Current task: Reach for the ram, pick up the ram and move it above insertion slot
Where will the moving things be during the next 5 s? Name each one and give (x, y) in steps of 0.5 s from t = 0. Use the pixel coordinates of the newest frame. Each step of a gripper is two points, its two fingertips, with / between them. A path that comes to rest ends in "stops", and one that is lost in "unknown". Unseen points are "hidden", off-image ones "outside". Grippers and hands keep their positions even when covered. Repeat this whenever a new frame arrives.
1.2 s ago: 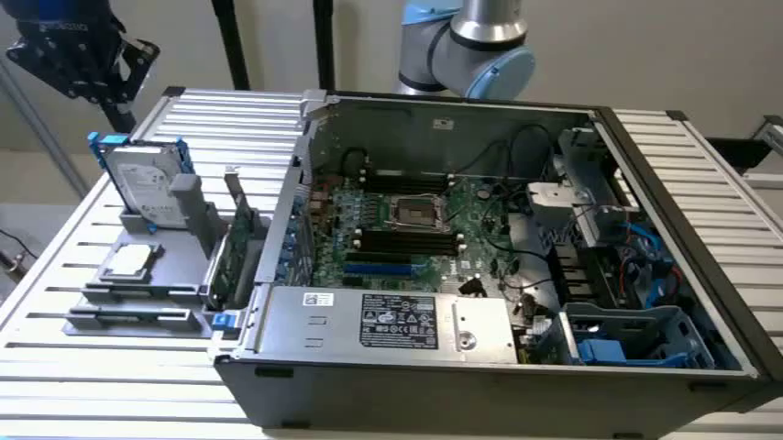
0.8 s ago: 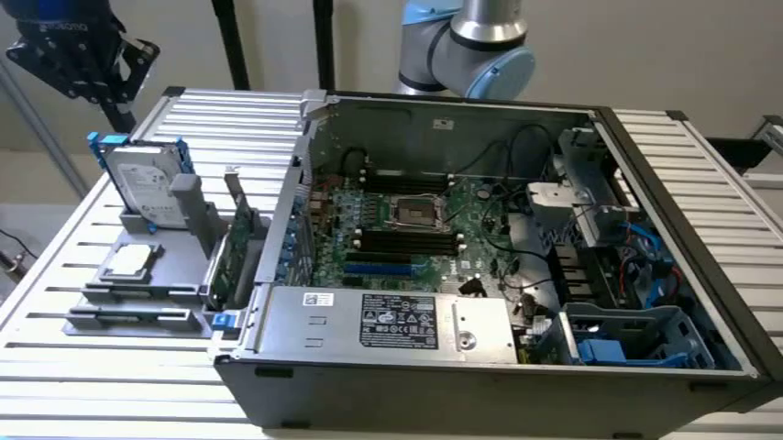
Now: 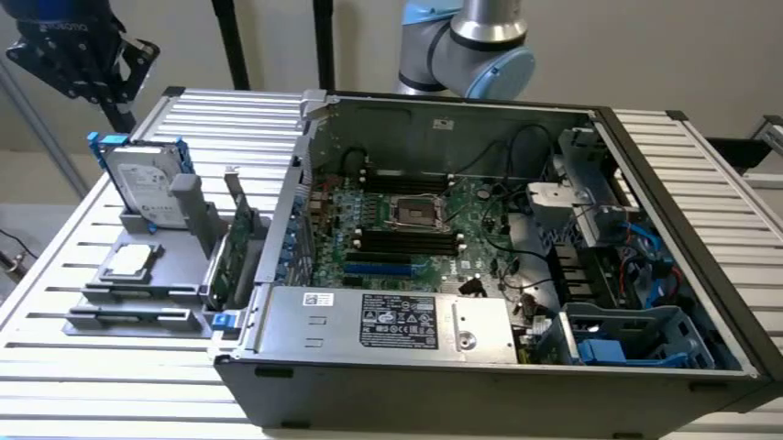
gripper: (127, 126)/(126, 126) (124, 129)/(124, 129) (115, 143)/(115, 143) (107, 159)/(106, 159) (98, 177)/(97, 177) (90, 192)/(90, 192) (91, 196)/(90, 196) stops

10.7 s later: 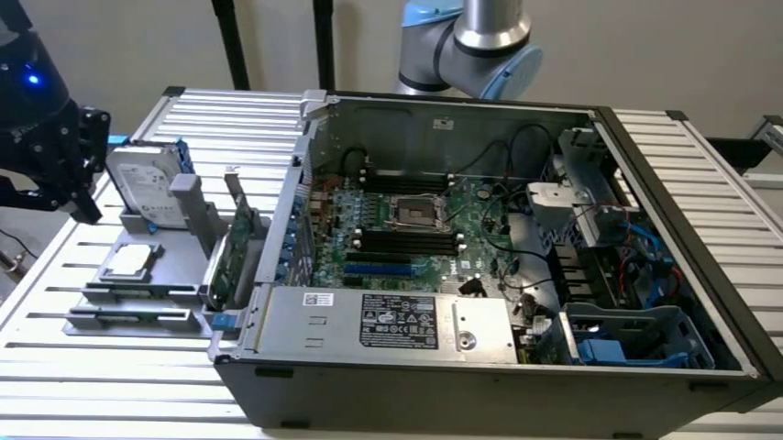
gripper: (89, 215)/(89, 216) (91, 217)/(90, 217) (91, 218)/(91, 218) (95, 216)/(91, 222) (100, 219)/(91, 229) (103, 225)/(94, 236) (106, 232)/(97, 243) (109, 239)/(99, 252) (112, 244)/(100, 261) (114, 252)/(101, 269) (116, 261)/(103, 278)

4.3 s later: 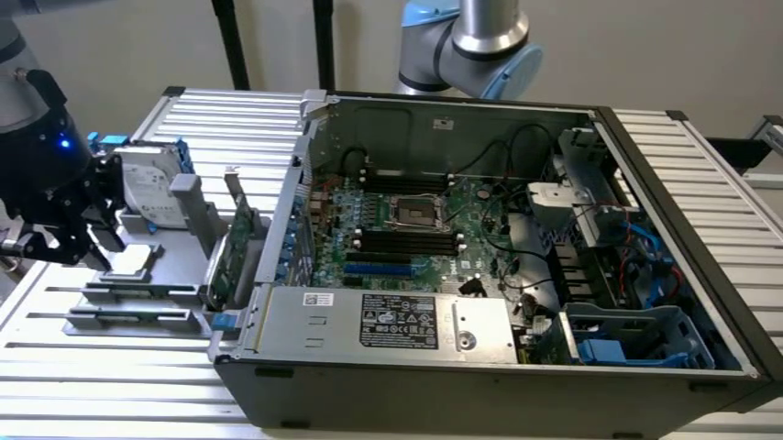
gripper: (113, 249)/(101, 266) (115, 257)/(102, 274) (117, 266)/(104, 283) (118, 274)/(106, 291) (121, 280)/(109, 297) (124, 285)/(113, 302) (127, 290)/(116, 307) (130, 295)/(119, 312) (132, 299)/(123, 316) (135, 304)/(126, 321) (137, 307)/(128, 324)

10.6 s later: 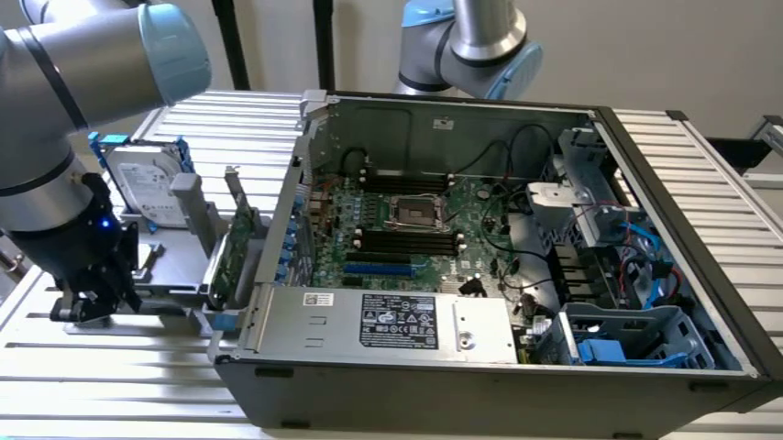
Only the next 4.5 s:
green RAM stick: (126, 308) (122, 299) (117, 290) (111, 280) (115, 267) (119, 253) (124, 239) (129, 223) (140, 206) (157, 190)
gripper: (128, 308)/(127, 310) (122, 299)/(121, 302) (116, 288)/(114, 291) (113, 276)/(112, 278) (115, 263)/(113, 265) (120, 249)/(118, 251) (128, 233)/(126, 236) (137, 216)/(135, 219) (149, 198)/(148, 201) (167, 180)/(166, 182)

